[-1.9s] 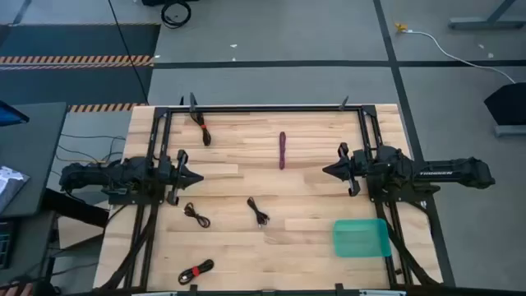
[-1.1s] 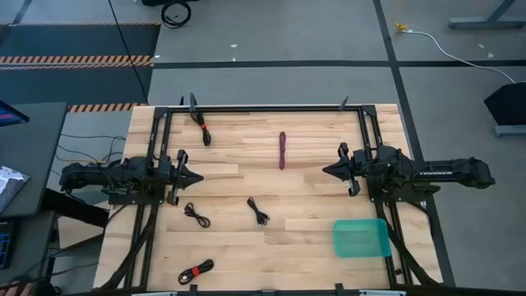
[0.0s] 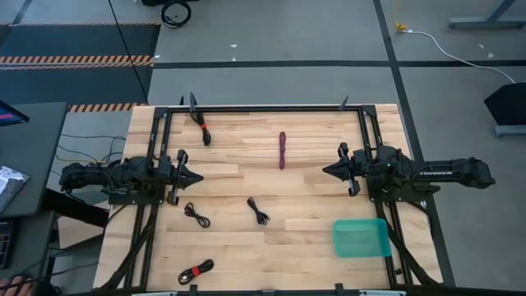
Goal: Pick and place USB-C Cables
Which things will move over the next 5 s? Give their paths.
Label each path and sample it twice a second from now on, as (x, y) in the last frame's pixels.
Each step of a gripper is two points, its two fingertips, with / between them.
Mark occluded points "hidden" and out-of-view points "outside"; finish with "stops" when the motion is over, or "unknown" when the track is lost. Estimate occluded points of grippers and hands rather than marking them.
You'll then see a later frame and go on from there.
robot's left gripper: (203, 178)/(203, 179) (203, 178)/(203, 179) (203, 178)/(203, 179) (203, 178)/(203, 179) (203, 178)/(203, 179) (203, 178)/(203, 179) (203, 178)/(203, 179) (203, 178)/(203, 179) (199, 178)/(199, 179) (185, 181)/(185, 182) (170, 197)/(169, 198)

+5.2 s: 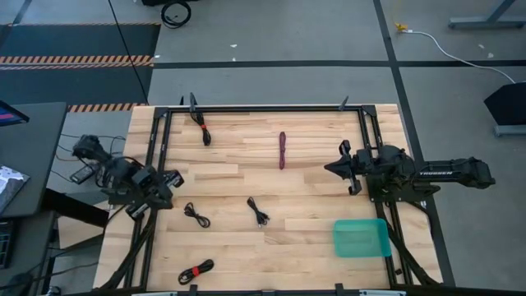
purple coiled cable: (282, 150) (282, 150) (282, 150) (282, 150) (282, 150) (282, 150) (282, 150) (282, 150) (282, 150) (283, 151) (298, 159)
robot's left gripper: (172, 206)/(172, 207) (189, 196)/(189, 196) (201, 198)/(201, 199) (226, 178)/(226, 179) (228, 176)/(228, 176) (229, 175)/(229, 176) (230, 180)/(230, 181) (229, 179)/(231, 183) stops
robot's right gripper: (325, 167)/(324, 167) (328, 161)/(328, 161) (331, 154)/(331, 154) (325, 151)/(325, 149) (283, 156)/(283, 154) (287, 156)/(289, 154) (278, 150)/(280, 148) (278, 157)/(285, 151) (276, 149)/(285, 144) (280, 151)/(286, 147) (289, 157)/(290, 156)

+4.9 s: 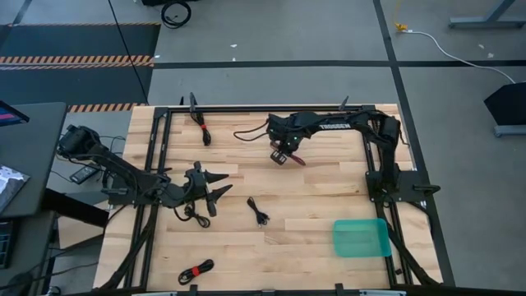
purple coiled cable: (288, 154) (328, 172) hidden hidden hidden hidden hidden (358, 238) stops
robot's right gripper: (283, 153)/(284, 152) (324, 171)/(324, 170) (349, 211)/(349, 210) (359, 235)/(359, 234) (360, 240)/(361, 239) (360, 242)/(360, 240) (360, 240)/(362, 231) (321, 226)/(324, 217) (262, 223)/(266, 215) stops

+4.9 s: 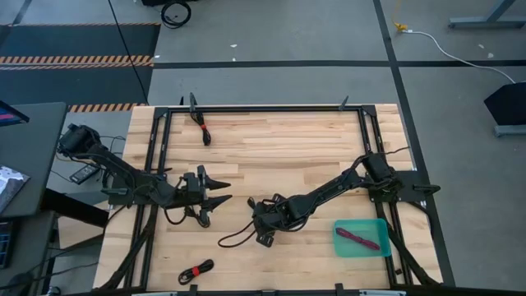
small black coiled cable: (258, 212) (257, 211) (284, 215) (322, 234) (354, 243) (363, 243) (364, 247) stops
robot's left gripper: (231, 185)/(232, 196) (231, 185)/(232, 195) (231, 185)/(232, 196) (231, 186)/(232, 196) (231, 186)/(232, 196) (231, 186)/(232, 196) (231, 186)/(232, 196) (225, 174)/(230, 184) (221, 196)/(221, 206) (200, 235)/(197, 243) (190, 258)/(190, 264)
robot's right gripper: (261, 226)/(264, 218) (264, 224)/(264, 224) (282, 223)/(282, 223) (343, 244)/(343, 244) (375, 252)/(375, 252) (378, 248)/(378, 248) (377, 247)/(376, 239) (353, 239)/(353, 229) (323, 226)/(323, 216) (302, 218)/(301, 209) (271, 207)/(270, 198)

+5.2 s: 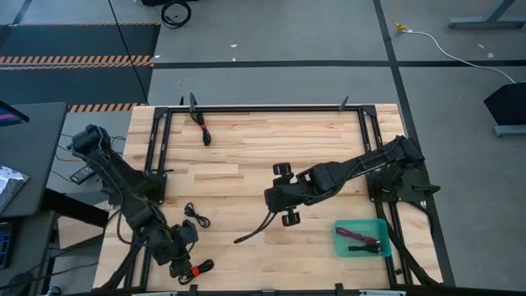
black cable with wide red strap: (196, 271) (196, 271) (201, 265) (216, 250) (233, 232) (257, 208) (262, 225) (264, 222) (265, 218) (268, 216) (275, 216)
robot's left gripper: (190, 260)/(191, 268) (196, 258)/(201, 269) (196, 267)/(200, 278) (208, 261)/(208, 263) (236, 227)/(237, 230) (260, 198)/(260, 202) (266, 217)/(266, 221) (267, 212)/(267, 215) stops
robot's right gripper: (272, 200)/(271, 191) (285, 191)/(284, 183) (287, 189)/(287, 181) (287, 193)/(287, 185) (288, 183)/(289, 174) (296, 192)/(297, 183) (282, 224)/(282, 215) (281, 216)/(281, 208) (279, 223)/(279, 207) (265, 222)/(265, 205) (269, 213)/(269, 212)

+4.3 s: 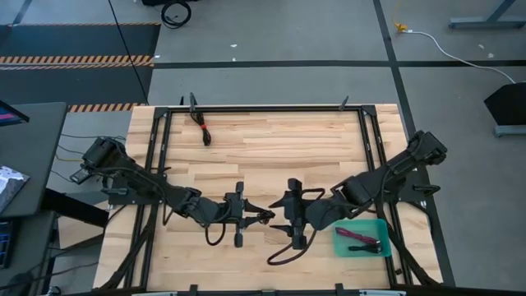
black cable with wide red strap: (265, 216) (273, 216) (280, 216) (285, 216) hidden hidden hidden hidden hidden (356, 229) (356, 229)
robot's left gripper: (268, 212)/(268, 216) (268, 213)/(268, 217) (268, 211)/(268, 219) (268, 208)/(268, 225) (268, 209)/(268, 224) (268, 209)/(268, 224) (268, 209)/(268, 224) (268, 209)/(268, 224) (264, 209)/(264, 224) (222, 210)/(222, 223) (194, 212)/(194, 225)
robot's right gripper: (270, 227)/(270, 208) (268, 216)/(268, 211) (269, 213)/(269, 211) (293, 218)/(293, 216) (350, 216)/(350, 214) (363, 232)/(364, 231) (359, 236)/(360, 231) (351, 237)/(353, 226) (296, 229)/(295, 218) (278, 220)/(276, 209) (278, 212)/(276, 202)

